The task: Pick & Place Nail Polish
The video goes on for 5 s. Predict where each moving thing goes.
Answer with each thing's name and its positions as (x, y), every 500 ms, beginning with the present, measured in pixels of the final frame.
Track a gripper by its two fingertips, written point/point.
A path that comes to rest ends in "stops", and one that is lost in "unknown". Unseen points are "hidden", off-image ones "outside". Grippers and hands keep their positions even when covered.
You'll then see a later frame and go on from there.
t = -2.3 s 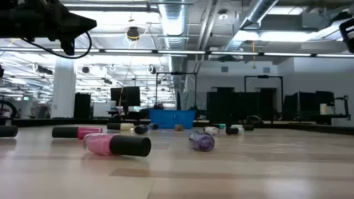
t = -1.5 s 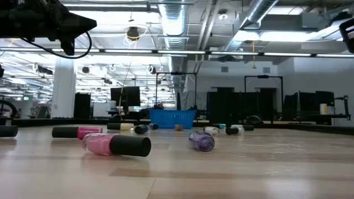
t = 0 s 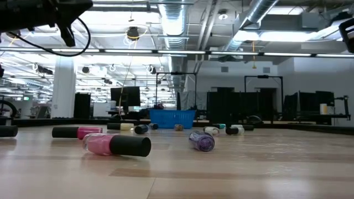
clear grey nail polish bottle with black cap: (3, 132) (3, 132) (3, 132) (3, 132) (3, 132) (3, 132) (3, 132) (3, 132) (4, 131) (5, 131) (68, 91)
robot's left gripper: (93, 2)/(93, 2) outside outside (97, 6)/(96, 3) (75, 44)/(72, 39) (31, 58)/(24, 48) outside (4, 122)/outside (6, 134)/outside (2, 138)/outside (80, 85)/(81, 83)
robot's right gripper: outside outside outside (280, 35)/(280, 40) (279, 37)/(279, 47) stops

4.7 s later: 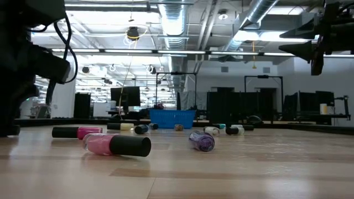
clear grey nail polish bottle with black cap: (5, 131) (110, 65) (162, 63) (169, 98) (166, 114) hidden hidden hidden hidden hidden hidden
robot's left gripper: (11, 130)/(9, 130) (122, 63)/(123, 60) (167, 63)/(168, 62) (174, 97)/(175, 97) (171, 109)/(173, 109) (171, 92)/(175, 91) (128, 43)/(128, 35) (77, 75)/(64, 59) (81, 107)/(68, 101) (87, 109)/(76, 103) (74, 135)/(64, 135)

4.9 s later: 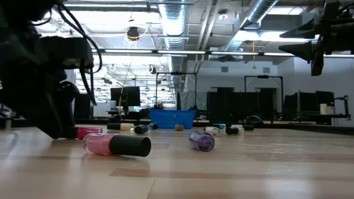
magenta nail polish bottle with black cap: (77, 133) (80, 132) (100, 102) (134, 57) (154, 59) (165, 63) hidden hidden hidden hidden hidden
robot's left gripper: (75, 132)/(63, 131) (70, 137)/(68, 137) (95, 98)/(95, 96) (132, 57)/(133, 54) (149, 53)/(150, 51) (165, 84)/(166, 84) (163, 110)/(165, 110) (162, 110)/(164, 110) (155, 49)/(154, 44) outside (129, 75)/(89, 58)

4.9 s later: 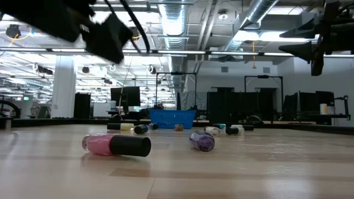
light pink nail polish bottle with black cap: (117, 145) (116, 145) (114, 145) (115, 144) (114, 139) (126, 125) (147, 104) (168, 83) (167, 103) (166, 109) hidden
robot's left gripper: (124, 54)/(85, 32) (135, 123)/(93, 119) (136, 165)/(98, 177) (117, 169)/(92, 177) (125, 160)/(112, 164) (155, 82)/(154, 78) (167, 55)/(170, 53) (172, 87)/(174, 86) (170, 107)/(172, 106) (168, 109)/(170, 109) (167, 109)/(171, 109)

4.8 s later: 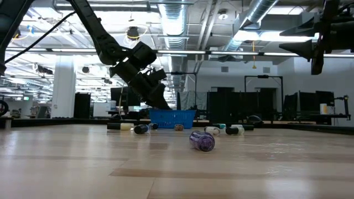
cream yellow nail polish bottle with black cap: (121, 127) (121, 127) (121, 127) (121, 127) (121, 127) (121, 127) (122, 127) (123, 127) (126, 122) (134, 109) (155, 66)
robot's left gripper: (168, 109)/(170, 109) (168, 86)/(172, 84) (131, 67)/(131, 63) (112, 106)/(111, 106) (113, 121)/(113, 122) (118, 131)/(118, 133) (115, 135)/(114, 137) (115, 136)/(115, 136) (116, 134)/(116, 135) (130, 114)/(131, 114) (156, 67)/(157, 65)

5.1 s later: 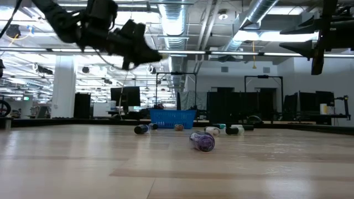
robot's left gripper: (160, 58)/(161, 56) (163, 65)/(165, 64) (169, 104)/(171, 104) (166, 112)/(168, 111) (168, 95)/(172, 93) (151, 46)/(160, 38) (133, 41)/(140, 31) (134, 39)/(139, 28) stops
robot's right gripper: (280, 33)/(280, 44) (280, 33)/(280, 44) (280, 33)/(280, 44) (280, 34)/(280, 43) (279, 32)/(280, 44) (267, 37)/(272, 47) (250, 71)/(253, 76) (246, 93)/(246, 96) (241, 115)/(242, 117) (243, 130)/(244, 132) (244, 136)/(245, 136)

